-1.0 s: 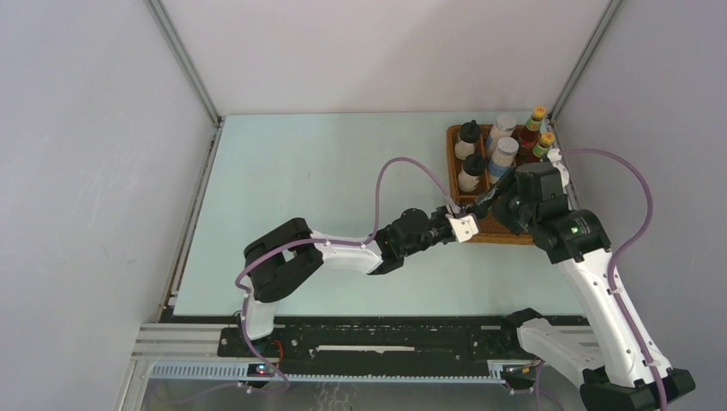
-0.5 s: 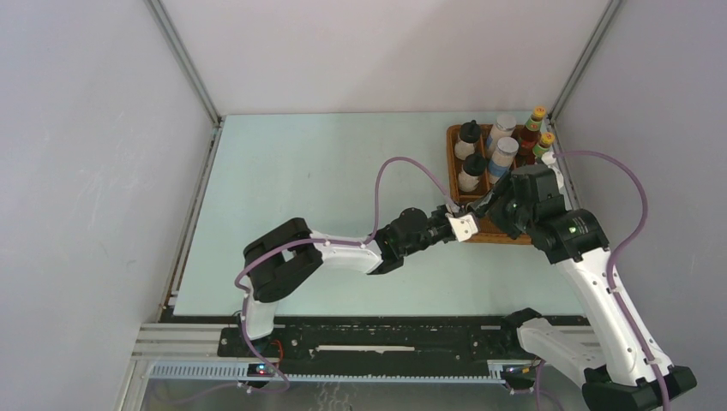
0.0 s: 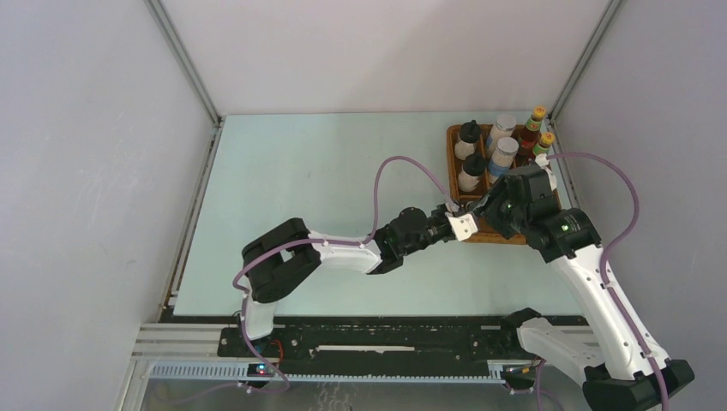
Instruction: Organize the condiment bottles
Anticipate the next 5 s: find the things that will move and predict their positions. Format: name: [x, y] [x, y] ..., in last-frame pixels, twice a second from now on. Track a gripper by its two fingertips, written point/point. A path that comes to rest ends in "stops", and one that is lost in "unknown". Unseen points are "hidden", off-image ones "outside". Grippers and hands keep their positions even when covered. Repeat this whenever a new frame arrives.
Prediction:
robot's left gripper: [471, 202]/[477, 215] [472, 203]/[477, 216] [471, 203]/[477, 216] [468, 202]/[474, 215] [466, 195]/[477, 216] [465, 193]/[478, 217] [464, 193]/[478, 217] [464, 197]/[478, 221] [463, 194]/[478, 218] [461, 191]/[477, 215] [461, 188]/[477, 212]
robot's right gripper: [471, 207]/[487, 220] [470, 206]/[485, 217] [471, 206]/[484, 216] [469, 205]/[481, 215] [469, 204]/[482, 214] [471, 204]/[483, 213] [475, 202]/[488, 212] [480, 197]/[493, 206] stops

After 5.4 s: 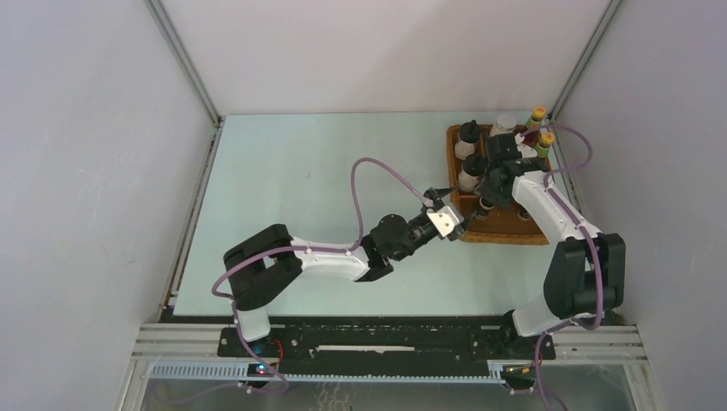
robot's left gripper: [458, 186]/[476, 209] [453, 186]/[471, 209] [451, 183]/[472, 209] [450, 182]/[472, 210] [447, 179]/[471, 209] [362, 134]/[399, 151] [307, 152]/[344, 158] [280, 166]/[315, 166] [271, 155]/[306, 153] [257, 152]/[292, 145] [248, 155]/[282, 143]
robot's right gripper: [483, 197]/[497, 204] [481, 197]/[495, 204] [481, 196]/[494, 203] [476, 195]/[497, 205] [477, 192]/[501, 203] [444, 153]/[476, 160] [393, 163]/[424, 159] [385, 157]/[416, 151] [392, 139]/[424, 134] [393, 133]/[425, 128] [393, 133]/[425, 127]

